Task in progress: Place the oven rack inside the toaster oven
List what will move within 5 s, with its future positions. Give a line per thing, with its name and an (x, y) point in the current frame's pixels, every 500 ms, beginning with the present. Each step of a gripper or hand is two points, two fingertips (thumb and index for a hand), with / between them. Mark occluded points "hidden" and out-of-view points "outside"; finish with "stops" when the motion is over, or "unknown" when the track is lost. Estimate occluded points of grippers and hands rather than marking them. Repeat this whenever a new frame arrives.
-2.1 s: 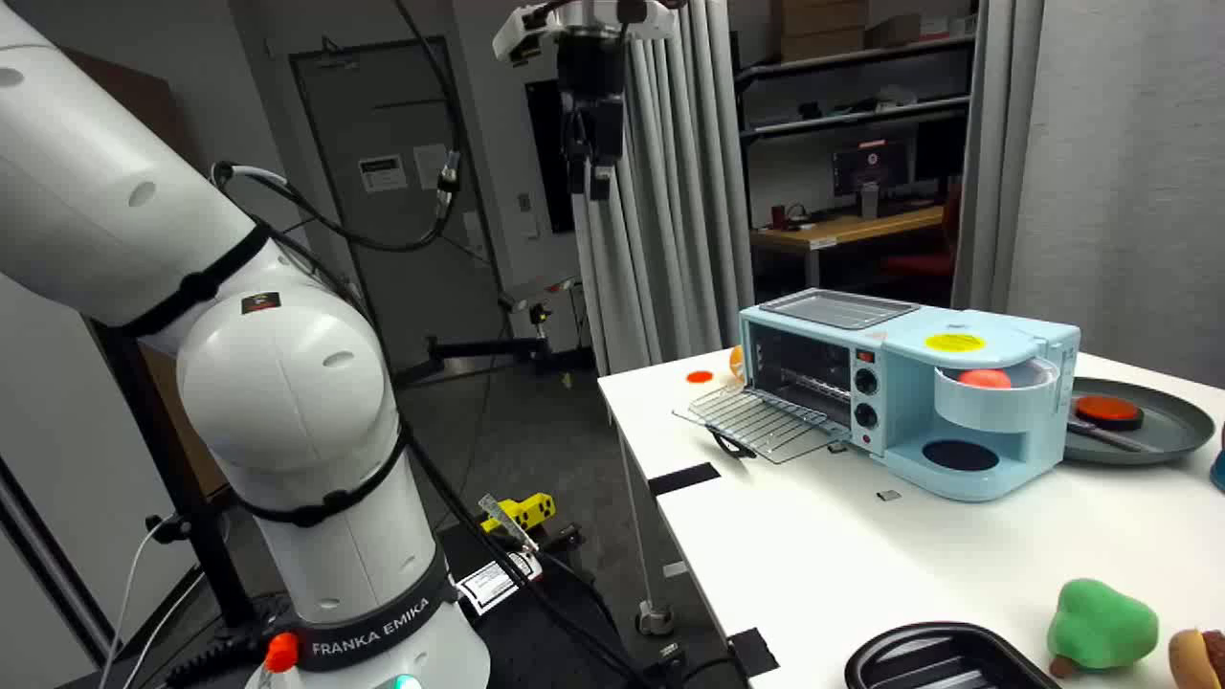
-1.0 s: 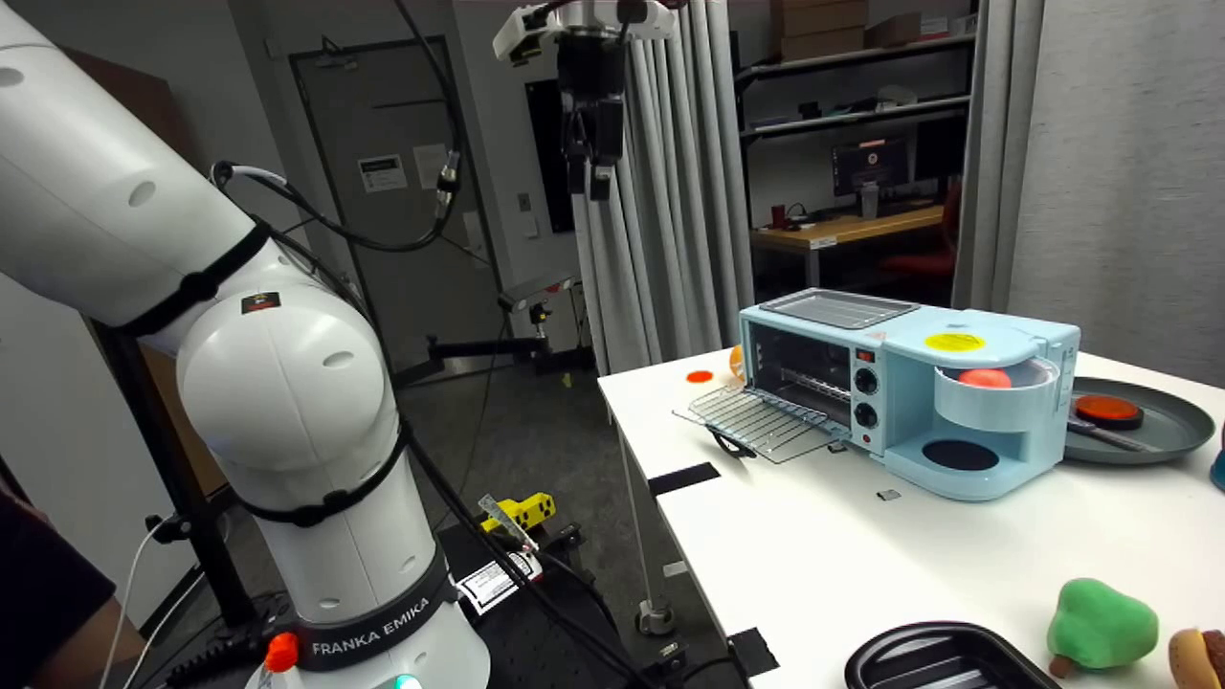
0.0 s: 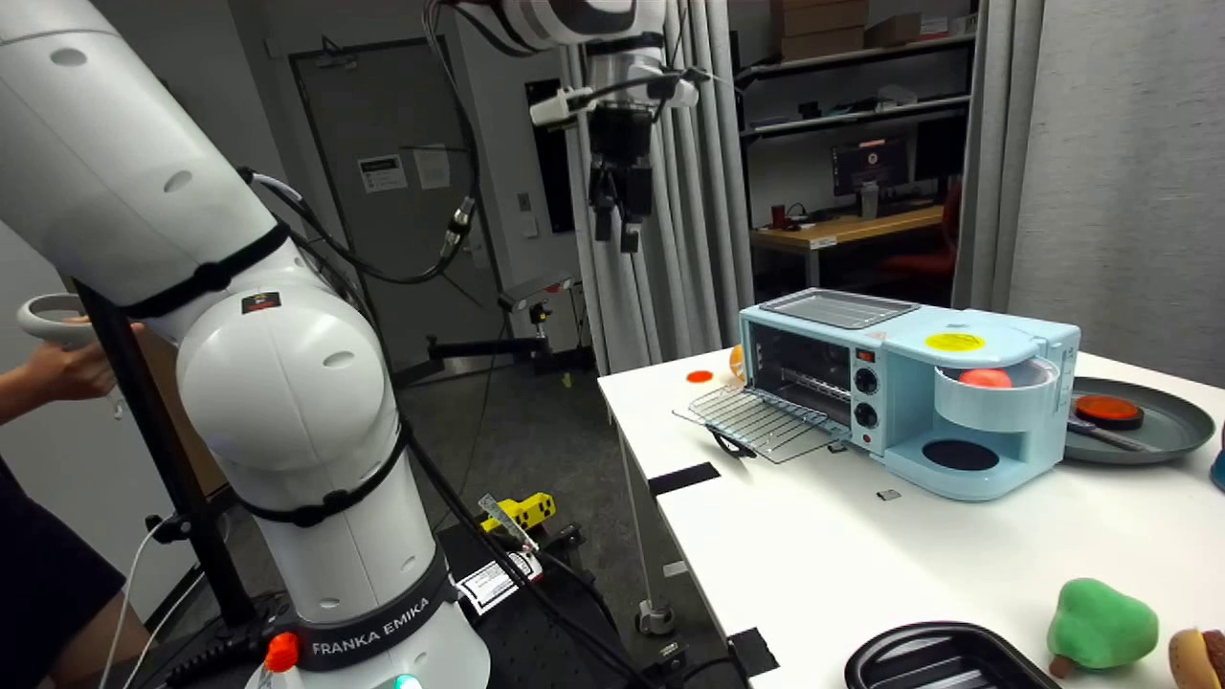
human hand on the left: (80, 325)/(140, 329) (88, 334)/(140, 344) (37, 286)/(80, 302) (19, 251)/(62, 263) (32, 301)/(79, 318) (38, 323)/(87, 339) (55, 330)/(100, 347) (67, 342)/(108, 356) (84, 365)/(121, 382) (91, 373)/(125, 392) (91, 374)/(125, 393)
human hand on the right: outside outside outside (99, 506)/(109, 530) (102, 502)/(110, 530) (118, 495)/(122, 527) (137, 491)/(136, 523) (145, 487)/(142, 519) stops
gripper: (631, 251)/(607, 240) (661, 298)/(637, 282) (665, 317)/(642, 300) (666, 319)/(643, 302) (660, 353)/(641, 331) (658, 374)/(650, 343) (656, 395)/(656, 361) (658, 402)/(661, 369) (674, 412)/(682, 381) (683, 430)/(694, 399) (682, 438)/(693, 407)

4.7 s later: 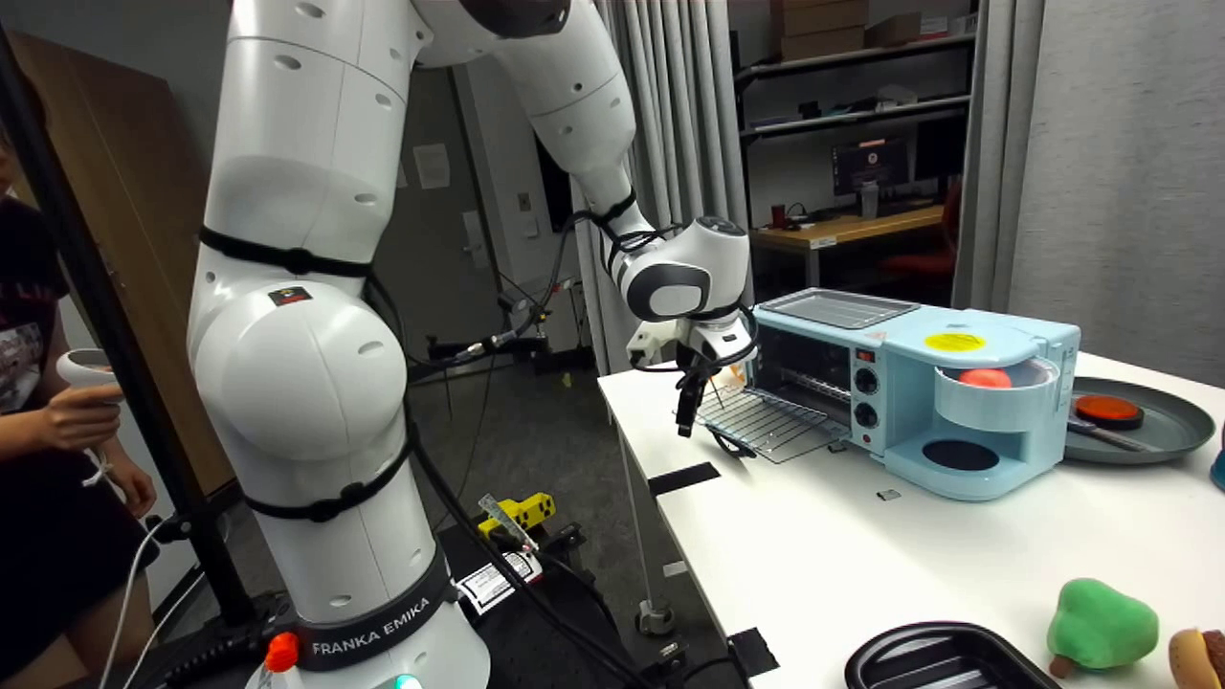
wire oven rack: (752, 415) (752, 415) (752, 415) (752, 415) (753, 417) (755, 420) (757, 417) (758, 413) (761, 407) (769, 395) (779, 381)
human hand on the left: (90, 371)/(124, 390) (91, 376)/(126, 395) (90, 379)/(126, 398) (91, 383)/(127, 402) (101, 390)/(134, 411) (100, 388)/(131, 407) (91, 375)/(124, 394) (76, 355)/(113, 373) (56, 329)/(99, 344) (39, 307)/(87, 319) (18, 281)/(59, 289)
gripper: (685, 433)/(695, 402) (678, 441)/(689, 410) (673, 446)/(686, 416) (677, 446)/(691, 417) (679, 447)/(693, 418) (678, 449)/(690, 422) (685, 439)/(689, 428) (690, 433)/(691, 430) (690, 419)/(691, 416) (696, 392)/(697, 389) (709, 370)/(709, 368)

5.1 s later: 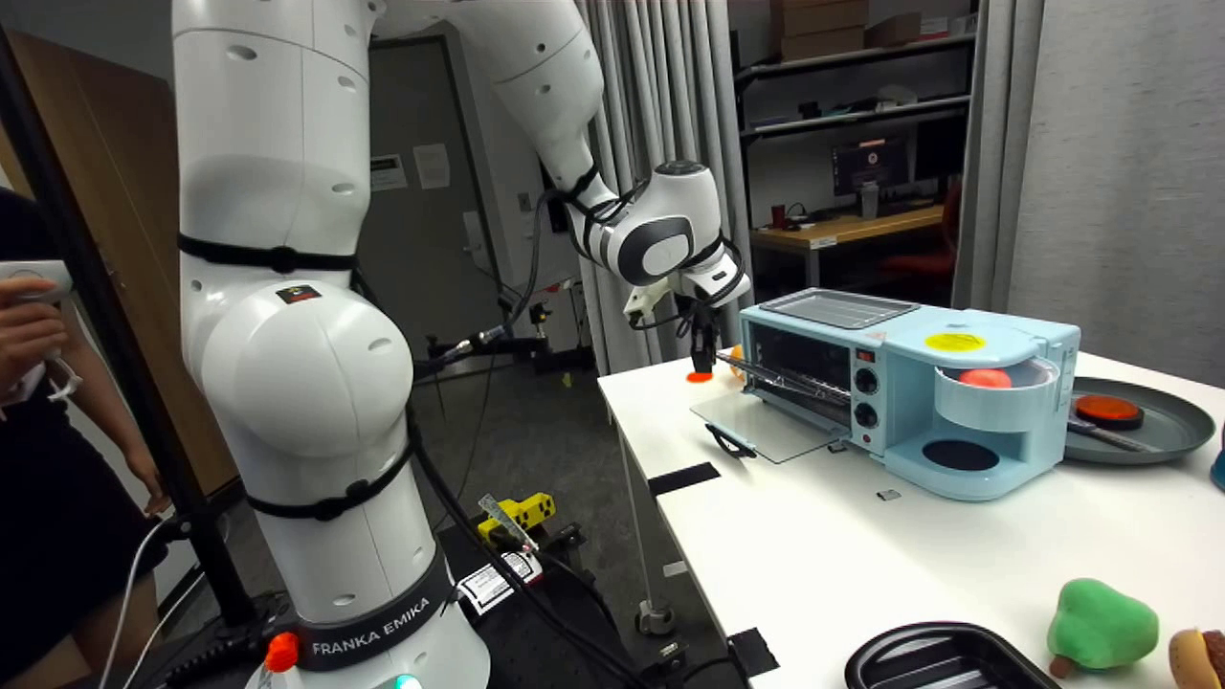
wire oven rack: (781, 379) (785, 372) (784, 372) (784, 373) (786, 371) (788, 370) (794, 365) (799, 364) (801, 364) stops
human hand on the left: (15, 278)/(55, 285) (37, 292)/(81, 301) (47, 306)/(90, 315) (52, 312)/(94, 319) (46, 300)/(87, 304) (40, 289)/(81, 290) (49, 289)/(85, 289) (67, 315)/(100, 315) (57, 320)/(97, 320) (29, 305)/(71, 306) (26, 310)/(66, 311)
human hand on the right: (161, 484)/(151, 515) (161, 481)/(151, 511) (160, 475)/(151, 504) (160, 470)/(152, 498) (162, 466)/(156, 495) (164, 462)/(160, 491) (167, 461)/(164, 490) outside outside outside outside
gripper: (710, 368)/(710, 365) (715, 353)/(715, 350) (713, 353)/(713, 350) (710, 352)/(711, 349) (716, 352)/(717, 349) (724, 350)/(724, 347) (727, 339)/(727, 336) (730, 333)/(730, 330) (738, 336)/(738, 333) (739, 334)/(739, 330) (739, 326)/(739, 323)

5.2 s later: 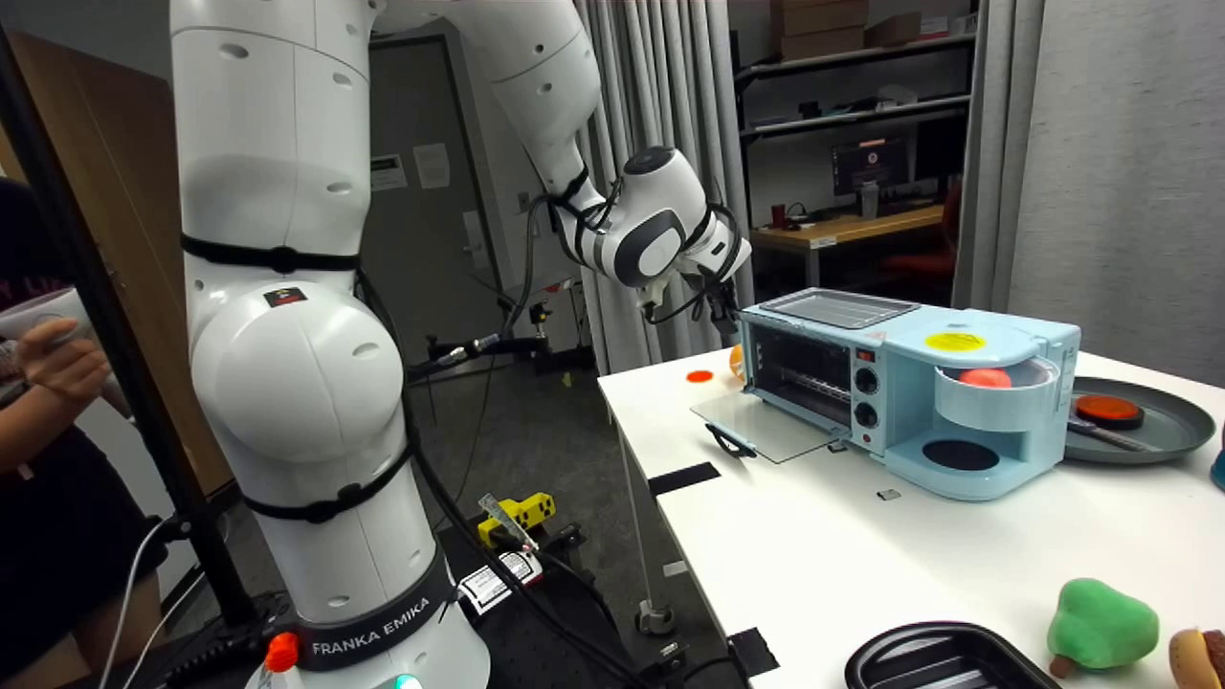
human hand on the left: (38, 323)/(80, 323) (78, 365)/(116, 372) (106, 379)/(141, 387) (120, 379)/(154, 386) (127, 373)/(161, 379) (113, 356)/(147, 361) (84, 338)/(117, 337) (53, 328)/(87, 323) (36, 324)/(71, 315) (58, 334)/(92, 328) (63, 331)/(98, 331)
gripper: (735, 322)/(735, 318) (731, 329)/(731, 326) (748, 348)/(748, 345) (753, 353)/(753, 350) (762, 367)/(760, 345) (766, 383)/(761, 343) (765, 382)/(760, 343) (755, 379)/(747, 339) (733, 360)/(723, 323) (733, 358)/(723, 320) (749, 357)/(738, 321)

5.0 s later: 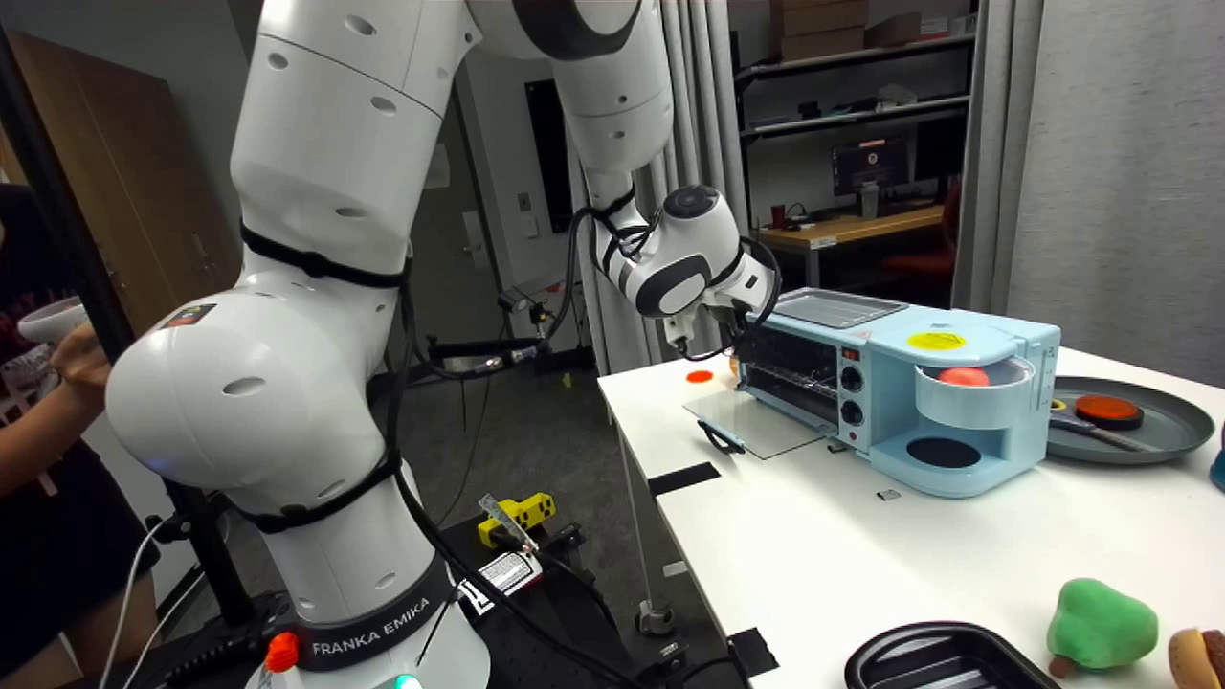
human hand on the left: (63, 331)/(98, 331) (40, 317)/(90, 328) (90, 328)/(137, 335) (146, 342)/(187, 343) (176, 352)/(213, 355) (196, 358)/(230, 363) (171, 342)/(208, 344) (82, 301)/(125, 300) (22, 266)/(59, 262) (10, 244)/(32, 238) (0, 229)/(11, 219)
human hand on the right: outside outside outside (172, 478)/(163, 505) outside (172, 482)/(163, 509) (171, 482)/(162, 509) (167, 484)/(156, 512) (160, 489)/(145, 517) (150, 493)/(131, 522) (137, 498)/(115, 528)
gripper: (749, 357)/(738, 321) (715, 353)/(711, 340) (708, 367)/(708, 367) (731, 379)/(731, 379) (757, 374)/(757, 374) (774, 366)/(774, 366) (779, 363)/(779, 363) (765, 363)/(765, 363) (731, 352)/(731, 352) (723, 333)/(721, 331) (728, 315)/(710, 302)

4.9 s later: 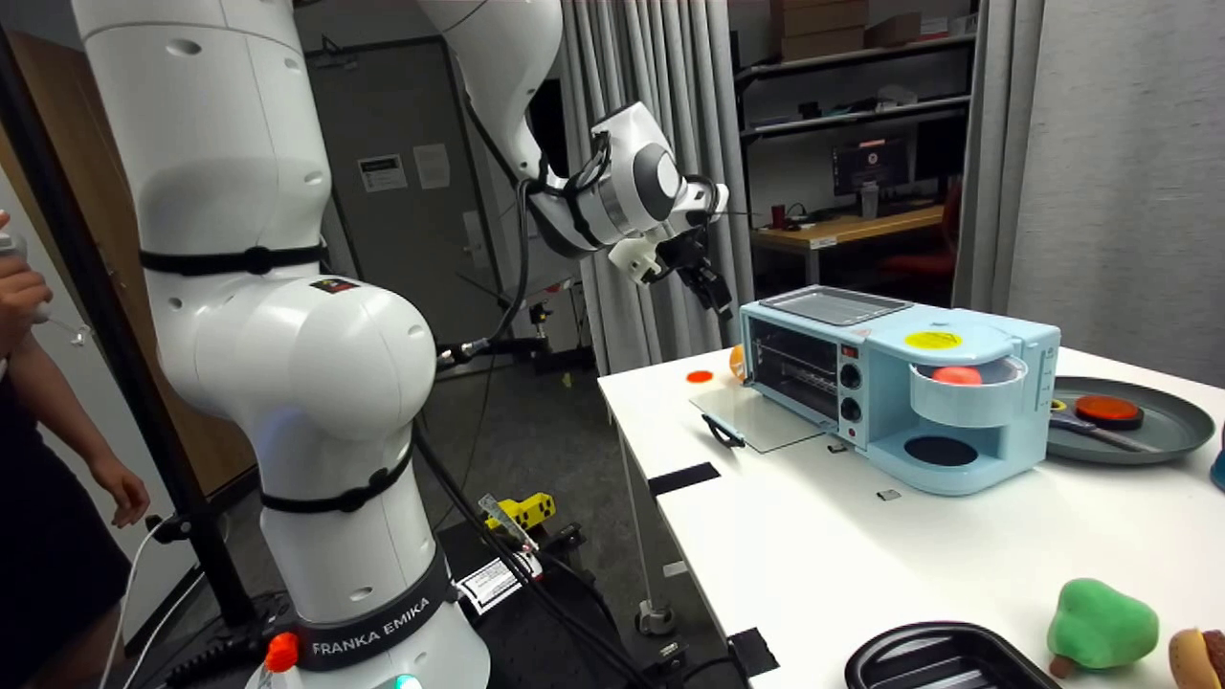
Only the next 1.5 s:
human hand on the right: (142, 498)/(119, 526) (115, 503)/(96, 536) (87, 517)/(74, 550) (57, 536)/(54, 568)

